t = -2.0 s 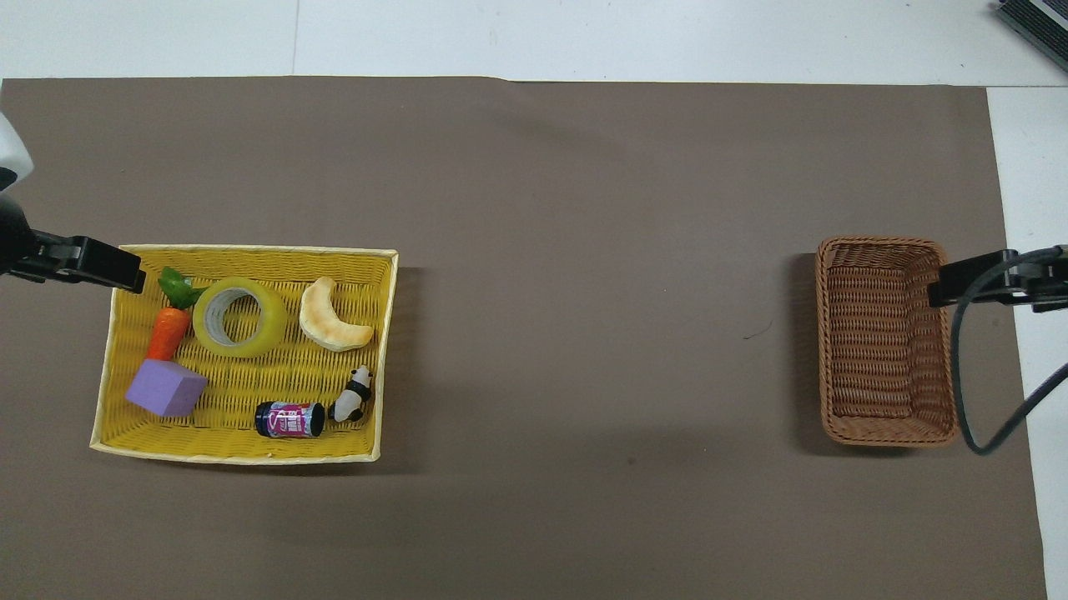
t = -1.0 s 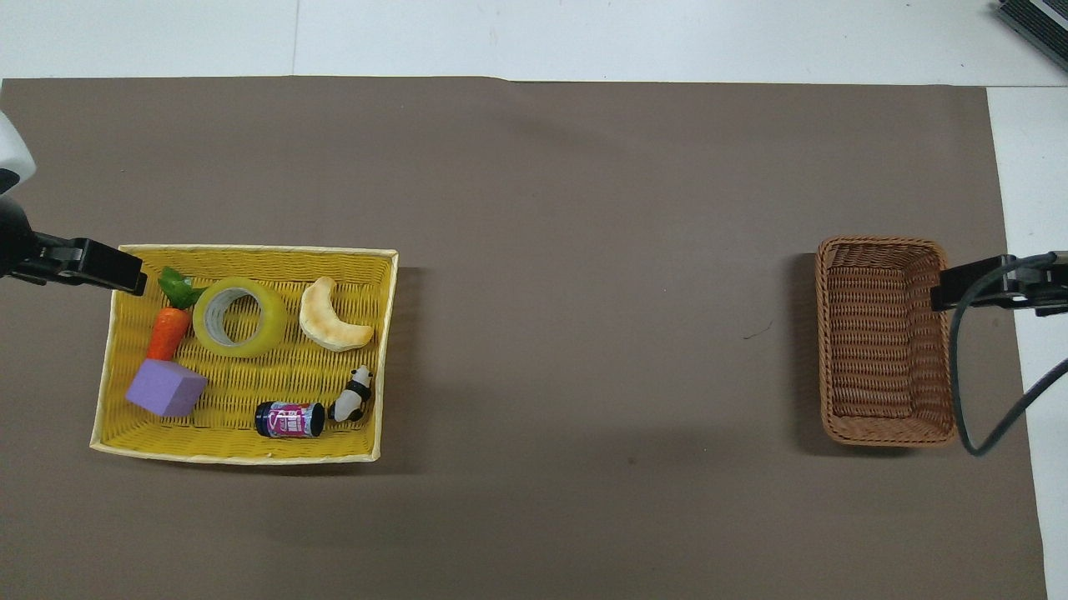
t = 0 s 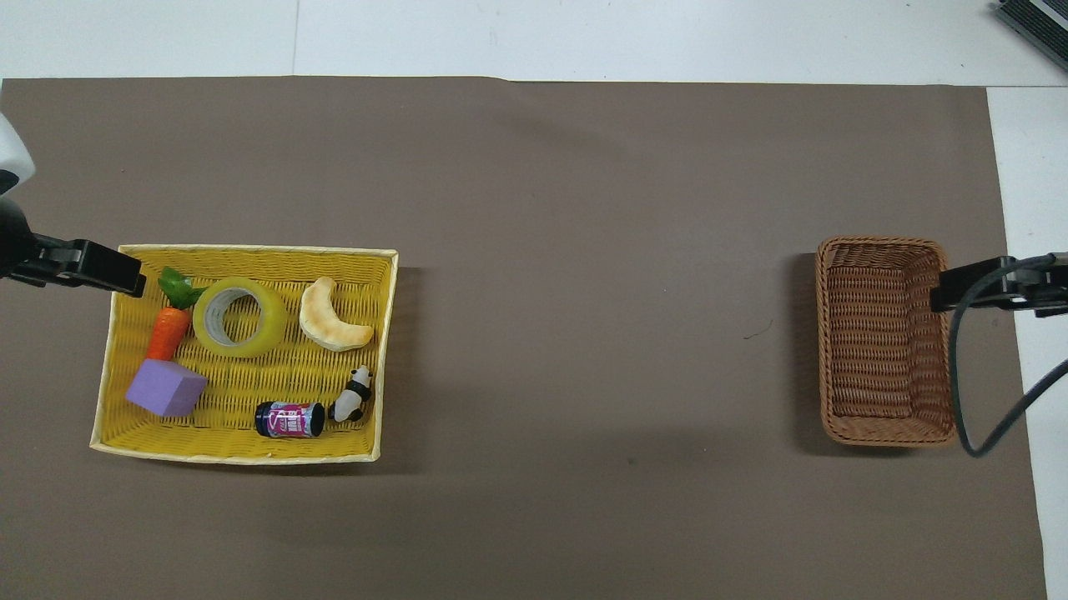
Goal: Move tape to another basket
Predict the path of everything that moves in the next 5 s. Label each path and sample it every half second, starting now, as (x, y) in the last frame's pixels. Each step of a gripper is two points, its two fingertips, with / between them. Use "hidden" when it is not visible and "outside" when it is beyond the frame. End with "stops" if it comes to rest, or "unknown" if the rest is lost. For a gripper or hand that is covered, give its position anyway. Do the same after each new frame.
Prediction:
robot's left gripper: (133, 284)/(41, 276) (133, 285)/(41, 276) (133, 285)/(41, 276) (132, 285)/(40, 277) (108, 292)/(17, 288) (118, 295)/(35, 297) (152, 300)/(78, 322) (193, 314)/(128, 344) (223, 320)/(167, 346) (232, 334)/(211, 343) (230, 332)/(216, 338)

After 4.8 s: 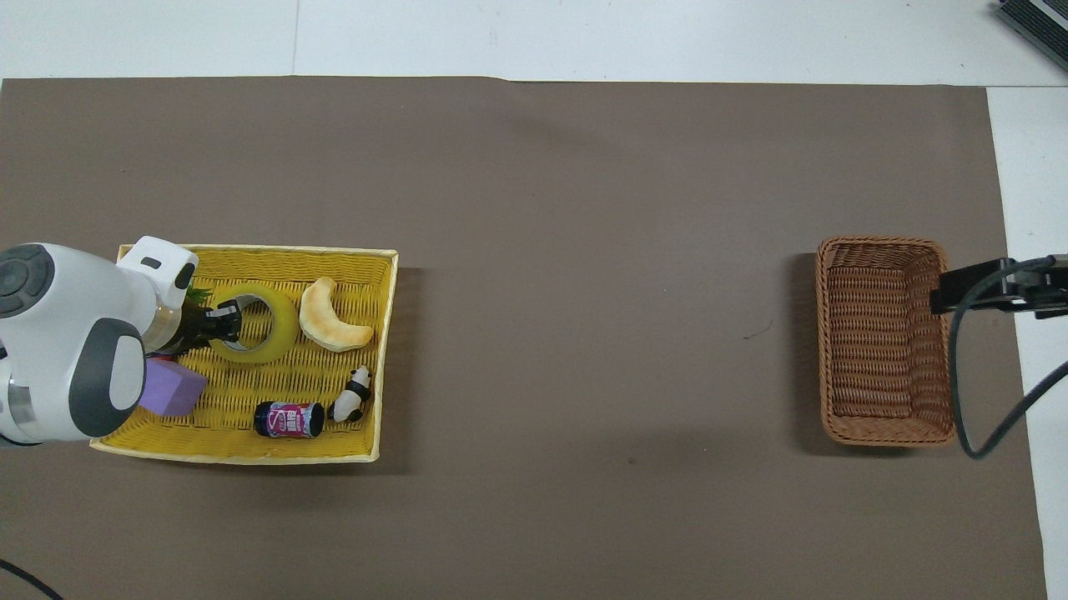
yellow tape roll: (252, 323) (242, 308) (230, 289) (247, 274) (348, 290) (446, 324) (494, 326) (503, 312) (510, 302) (529, 298) (584, 275)
robot's left gripper: (229, 333)/(215, 339) (222, 318)/(208, 324) (199, 303)/(183, 308) (207, 281)/(190, 286) (322, 296)/(305, 300) (429, 325)/(412, 326) (465, 327)/(448, 328) (474, 307)/(457, 309) (477, 306)/(461, 309) (453, 267)/(394, 285) (344, 239)/(282, 266)
robot's right gripper: (1035, 306)/(938, 302) (1033, 307)/(936, 303) (983, 314)/(893, 311) (821, 326)/(736, 317) (653, 339)/(577, 310) (561, 316)/(498, 277) (554, 321)/(490, 284) (558, 327)/(496, 298) (534, 316)/(519, 309) (540, 314)/(540, 314) (600, 289)/(600, 289)

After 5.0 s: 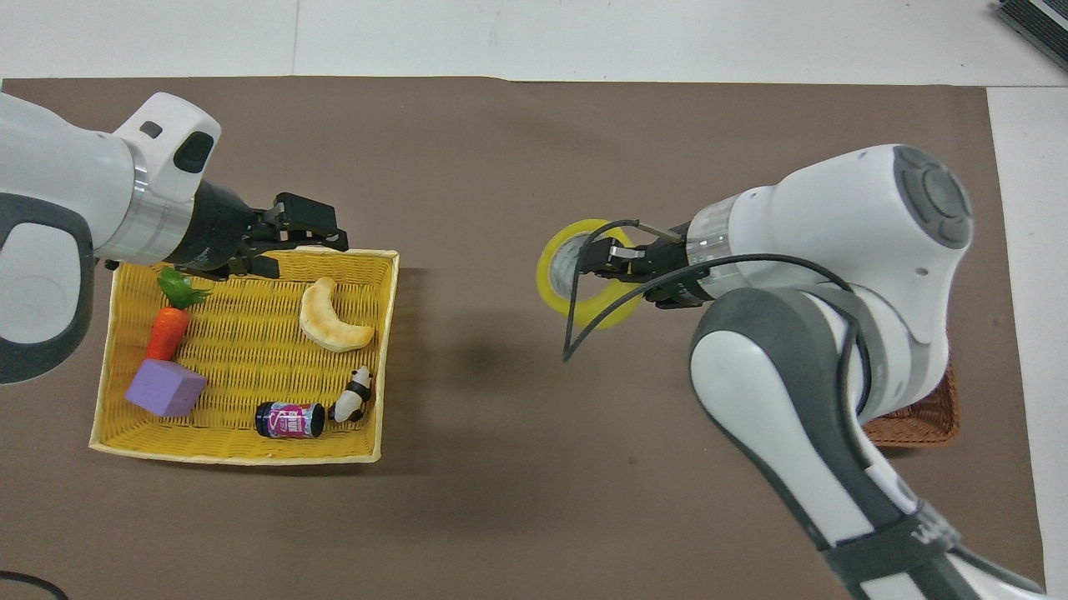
yellow tape roll: (591, 272) (767, 240) (859, 283) (864, 299) (866, 312) (872, 316) (883, 322) (896, 326) (918, 325) (923, 329) (920, 343)
brown wicker basket: (886, 340) (886, 340) (886, 340) (886, 340) (886, 340) (890, 342) (897, 344) (908, 345) (924, 347) stops
robot's left gripper: (336, 240)/(274, 266) (216, 255)/(137, 264) (144, 278)/(53, 279) (111, 297)/(16, 301) (100, 298)/(2, 303) (99, 298)/(1, 303) (99, 298)/(1, 304) (107, 299)/(9, 303) (115, 300)/(17, 302) (93, 299)/outside (93, 299)/outside
robot's right gripper: (608, 286)/(608, 286) (781, 248)/(781, 248) (867, 289)/(867, 289) (868, 315)/(868, 315) (871, 319)/(871, 319) (875, 323)/(875, 323) (888, 326)/(888, 326) (901, 327)/(901, 327) (915, 324)/(915, 324) (924, 331)/(924, 331) (926, 349)/(924, 349)

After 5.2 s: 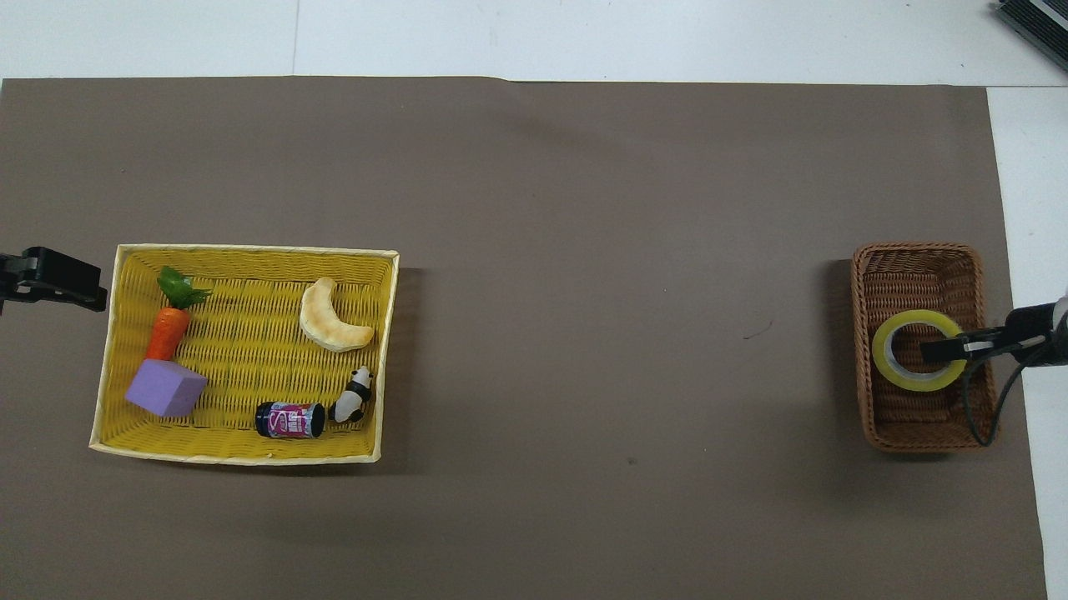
yellow tape roll: (918, 350) (923, 337) (930, 329) stops
robot's right gripper: (927, 347)/(922, 348) (983, 296)/(940, 297) (1043, 239)/(985, 238) (1007, 268)/(925, 257) (973, 324)/(884, 301) (961, 326)/(871, 297) (1057, 297)/(958, 274) (1050, 291)/(952, 271) (1056, 290)/(957, 271) outside/(1009, 295) outside/(1001, 315)

